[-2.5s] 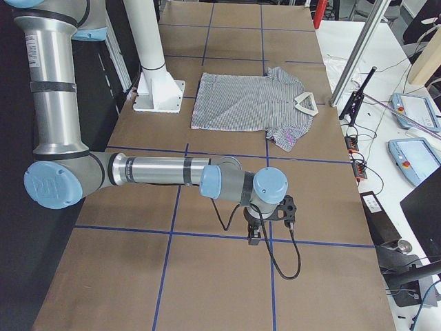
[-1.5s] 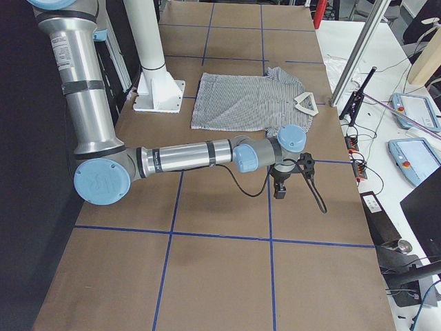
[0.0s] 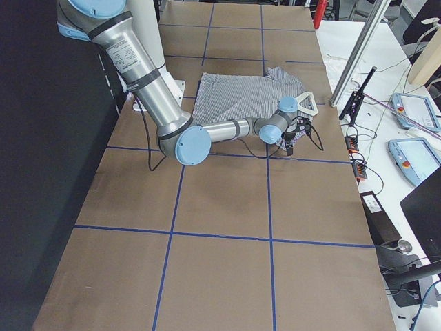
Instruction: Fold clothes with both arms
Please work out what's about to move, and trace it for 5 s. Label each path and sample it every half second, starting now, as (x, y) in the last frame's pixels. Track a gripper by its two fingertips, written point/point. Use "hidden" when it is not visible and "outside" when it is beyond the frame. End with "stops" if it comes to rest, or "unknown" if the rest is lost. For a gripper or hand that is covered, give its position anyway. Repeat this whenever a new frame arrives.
robot's right gripper: (286, 140)/(289, 155) (286, 144)/(288, 154) (288, 143)/(289, 149) (289, 137)/(289, 137) (287, 137)/(288, 140) (286, 140)/(291, 152) (287, 145)/(290, 155) (288, 147)/(290, 153) (289, 150)/(289, 150) (286, 133)/(286, 134) (283, 113)/(284, 113)

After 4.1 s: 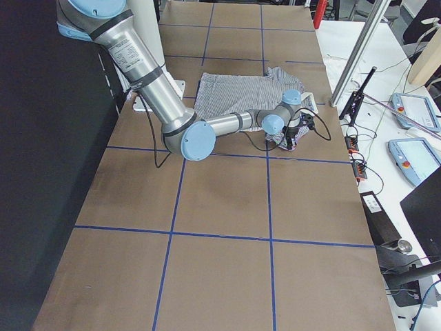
robot's left gripper: (282, 1)/(278, 7) (282, 1)/(278, 7) (282, 1)/(278, 7) (283, 2)/(278, 7) (284, 5)/(279, 10) (287, 22)/(285, 27) (278, 49)/(281, 55) (276, 62)/(279, 68) (274, 66)/(277, 73) stops
robot's right gripper: (289, 148)/(289, 149) (285, 128)/(285, 129) (285, 110)/(285, 110) (291, 107)/(291, 107) (289, 105)/(291, 111) (275, 99)/(278, 111) (264, 103)/(264, 116) stops

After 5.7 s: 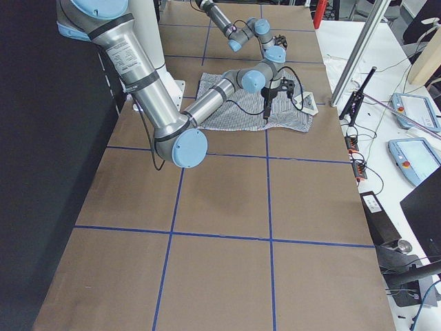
robot's left gripper: (277, 69)/(278, 70) (279, 69)/(279, 70) (281, 67)/(281, 67) (285, 76)/(285, 76) (287, 82)/(287, 83) (283, 80)/(288, 85) (266, 65)/(268, 72) (255, 51)/(254, 58) stops
robot's right gripper: (266, 105)/(265, 119) (266, 106)/(265, 119) (266, 108)/(266, 121) (266, 108)/(266, 121) (266, 108)/(266, 121) (266, 109)/(265, 122) (253, 110)/(251, 124) (222, 112)/(218, 125) (206, 115)/(202, 127) (201, 119)/(196, 130) (199, 122)/(196, 130)

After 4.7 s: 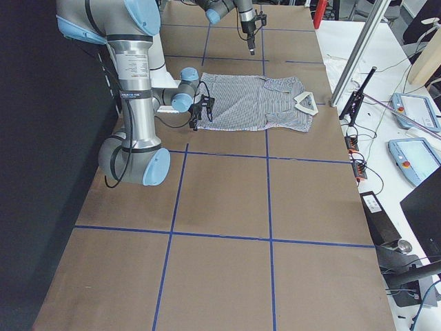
robot's left gripper: (254, 50)/(253, 56) (254, 50)/(253, 56) (253, 50)/(252, 56) (229, 58)/(231, 64) (203, 68)/(207, 75) (200, 70)/(204, 78) (202, 71)/(205, 78) (203, 73)/(205, 78) (204, 75)/(204, 76) (205, 73)/(206, 74) (197, 64)/(197, 64)
robot's right gripper: (200, 120)/(196, 130) (198, 125)/(197, 128) (197, 125)/(197, 125) (197, 116)/(197, 116) (198, 113)/(198, 113) (198, 113)/(198, 113) (198, 113)/(198, 113) (198, 113)/(198, 114) (198, 114)/(198, 114) (197, 112)/(197, 112) (186, 103)/(186, 103)

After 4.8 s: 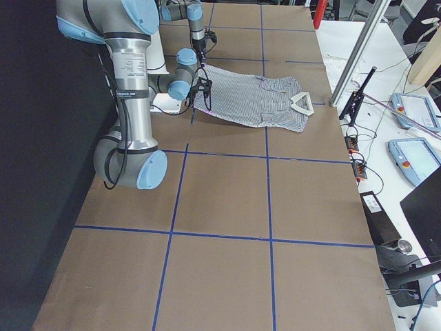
robot's left gripper: (202, 67)/(202, 67) (185, 58)/(185, 58) (196, 54)/(196, 54) (224, 55)/(224, 55) (247, 60)/(247, 60) (265, 64)/(265, 64) (269, 67)/(270, 67) (270, 68)/(270, 68) (268, 67)/(272, 70) (267, 63)/(273, 69) (267, 62)/(273, 67)
robot's right gripper: (191, 106)/(191, 106) (177, 98)/(177, 98) (196, 98)/(196, 98) (233, 106)/(233, 107) (259, 110)/(259, 110) (276, 116)/(276, 116) (281, 119)/(281, 119) (281, 118)/(281, 118) (280, 116)/(282, 123) (265, 115)/(268, 129) (241, 118)/(241, 132)

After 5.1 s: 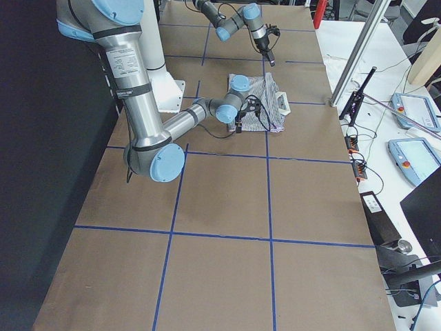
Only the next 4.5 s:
striped polo shirt: (257, 103) (257, 103) (257, 103) (257, 103) (257, 103) (257, 103) (257, 103) (243, 110) (226, 118) (216, 122)
robot's right gripper: (238, 119)/(238, 132) (237, 124)/(237, 134) (237, 128)/(237, 129) (237, 124)/(237, 132) (236, 120)/(236, 134) (234, 121)/(234, 133) (233, 127)/(233, 128) (224, 127)/(224, 128) (189, 132)/(189, 133) (175, 130)/(173, 136)

